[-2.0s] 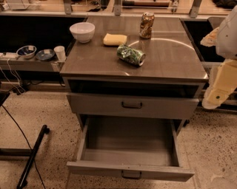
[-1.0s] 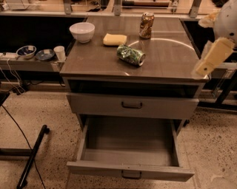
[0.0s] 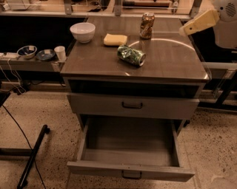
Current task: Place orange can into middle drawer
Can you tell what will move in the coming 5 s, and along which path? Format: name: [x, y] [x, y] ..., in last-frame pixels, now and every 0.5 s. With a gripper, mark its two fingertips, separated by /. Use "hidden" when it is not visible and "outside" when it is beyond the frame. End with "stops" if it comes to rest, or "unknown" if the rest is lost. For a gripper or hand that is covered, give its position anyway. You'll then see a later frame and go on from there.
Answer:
robot gripper: [181, 32]/[196, 10] [162, 37]/[175, 24] [145, 49]/[153, 39] [143, 45]/[152, 37] [143, 37]/[150, 32] [139, 30]/[147, 26] [137, 27]/[145, 21] [137, 25]/[146, 19] [136, 23]/[146, 17] [138, 22]/[147, 17] [140, 23]/[149, 17]

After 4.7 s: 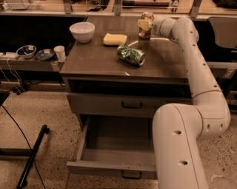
orange can: [146, 25] [149, 25] [151, 23] [153, 20] [158, 13] [158, 17] [158, 22] [159, 37] [160, 59] [164, 76] [168, 94]
robot gripper: [139, 23]/[147, 18] [141, 23]/[150, 16] [142, 23]/[151, 14] [144, 20]/[153, 10] [149, 13]/[157, 2] [148, 18]/[158, 6] [148, 22]/[159, 9] [149, 37]/[160, 24] [150, 61]/[161, 43] [155, 79]/[165, 63] [160, 97]/[168, 82]

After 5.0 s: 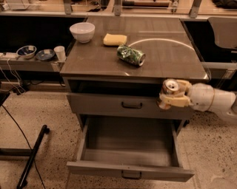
orange can: [168, 94] [169, 102] [167, 116] [163, 129] [160, 137] [154, 135] [145, 133] [140, 133] [140, 134] [140, 136] [141, 137]
robot gripper: [160, 97]/[168, 82] [162, 106]/[169, 91] [160, 121]/[166, 105] [156, 135]/[161, 118] [153, 143]/[157, 126] [146, 140]/[152, 124] [138, 138]/[144, 123] [133, 138]/[140, 124] [134, 139]/[140, 125] [134, 141]/[140, 127] [135, 143]/[140, 128]

